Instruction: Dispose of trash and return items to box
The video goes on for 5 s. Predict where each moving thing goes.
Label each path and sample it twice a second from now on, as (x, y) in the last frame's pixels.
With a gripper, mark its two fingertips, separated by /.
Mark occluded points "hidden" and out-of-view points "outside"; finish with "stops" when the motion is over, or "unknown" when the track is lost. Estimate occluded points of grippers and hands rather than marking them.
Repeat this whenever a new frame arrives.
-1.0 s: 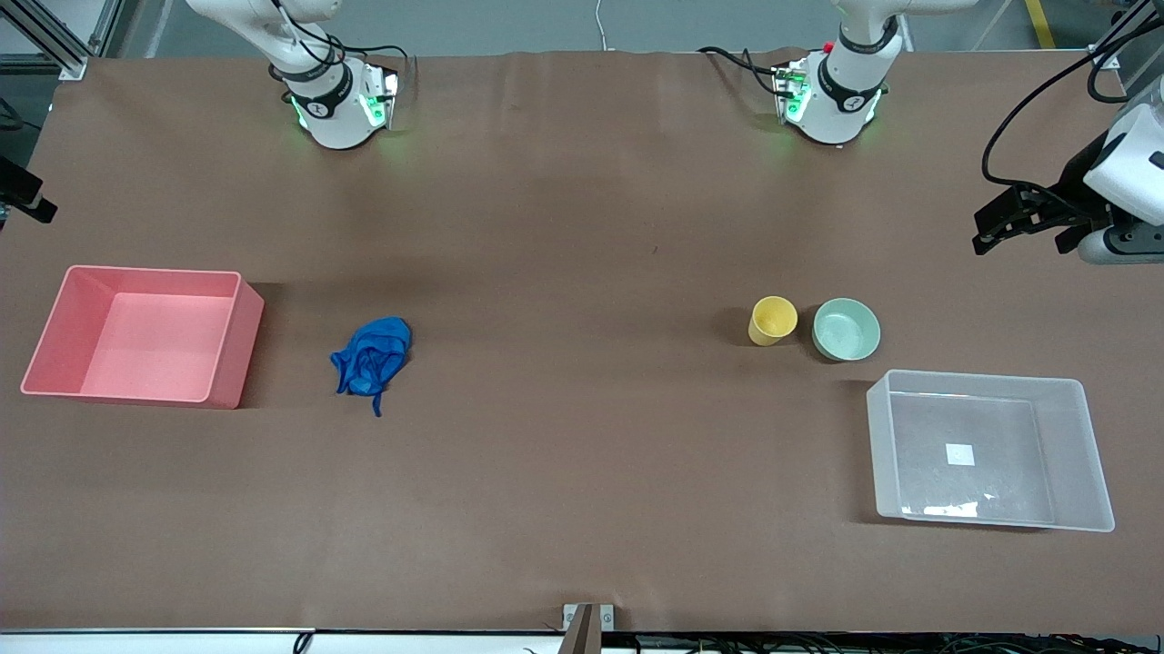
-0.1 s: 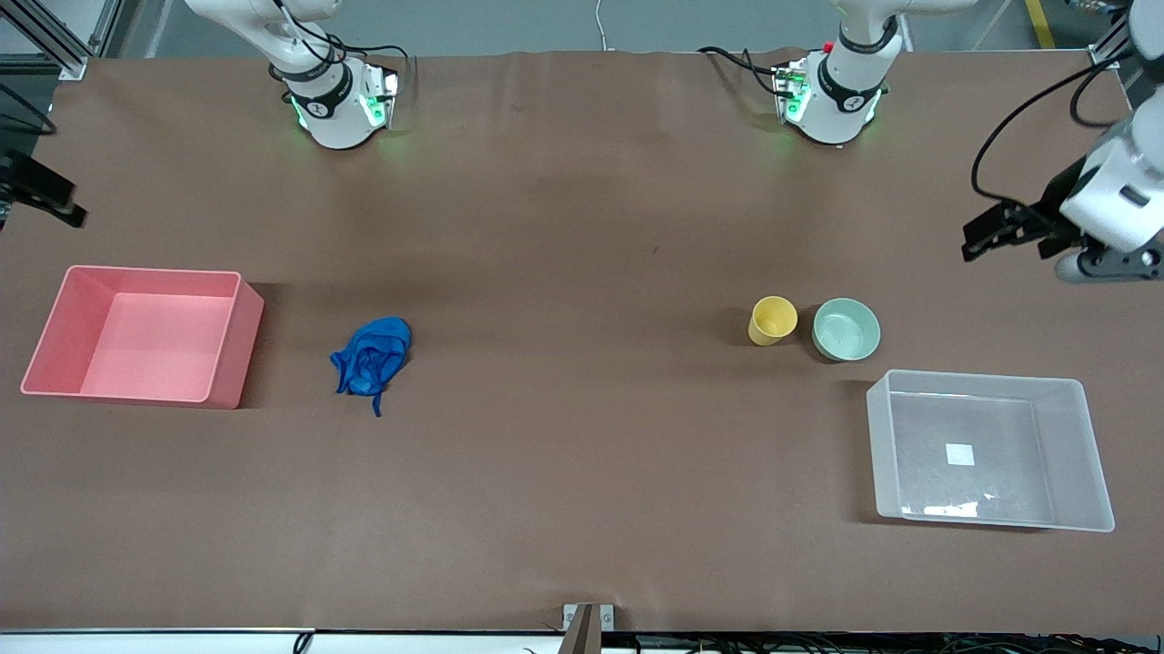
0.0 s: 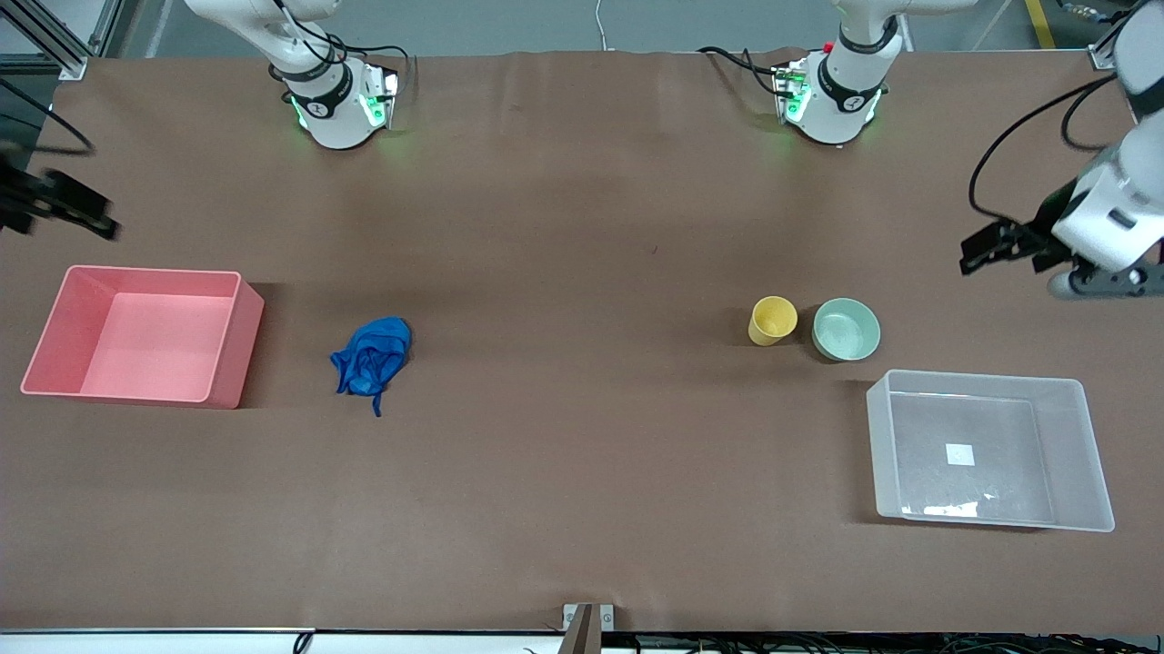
blue crumpled cloth: (373, 358) (373, 358) (373, 358) (373, 358) (371, 359) (323, 345) (164, 310) (146, 310) (188, 328) (195, 338) (195, 338)
mint green bowl: (846, 329) (846, 329) (845, 329) (843, 329) (845, 325) (901, 349) (948, 415) (946, 431) (933, 435) stops
robot's left gripper: (965, 271)/(1030, 269) (893, 312)/(945, 311) (857, 327)/(903, 326) (846, 333)/(874, 332) (864, 336)/(867, 336) (924, 340)/(927, 340) (985, 433)/(987, 433) (966, 435)/(968, 435) (955, 439)/(964, 439) (978, 440)/(1027, 443) (921, 349)/(980, 354)
robot's right gripper: (40, 230)/(118, 235) (240, 331)/(299, 333) (317, 359)/(365, 359) (342, 366)/(385, 365) (357, 363)/(371, 363) (324, 351)/(334, 352) (126, 316)/(137, 316) (135, 318)/(144, 318) (167, 331)/(180, 331) (150, 330)/(194, 332) (85, 307)/(139, 317)

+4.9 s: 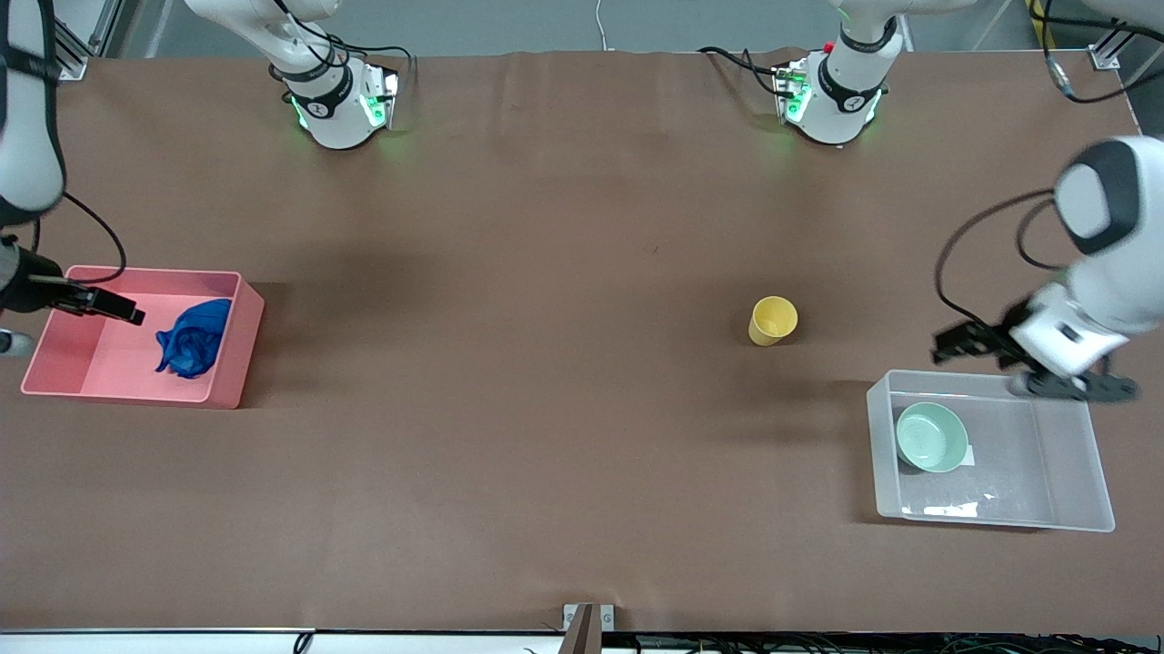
yellow cup: (771, 320) (771, 320) (771, 320) (818, 348) (877, 385) (942, 423) (954, 425) (935, 421) stops
robot's left gripper: (937, 360)/(996, 365) (813, 311)/(864, 318) (771, 318)/(812, 325) (781, 323)/(787, 324) (828, 344)/(830, 344) (957, 425)/(959, 425) (966, 429)/(968, 429) (951, 425)/(979, 427) (992, 384)/(1053, 386) (975, 289)/(1044, 289) (1004, 227)/(1084, 228)
robot's right gripper: (86, 311)/(140, 319) (55, 248)/(117, 264) outside/(51, 188) outside/(58, 223) stops

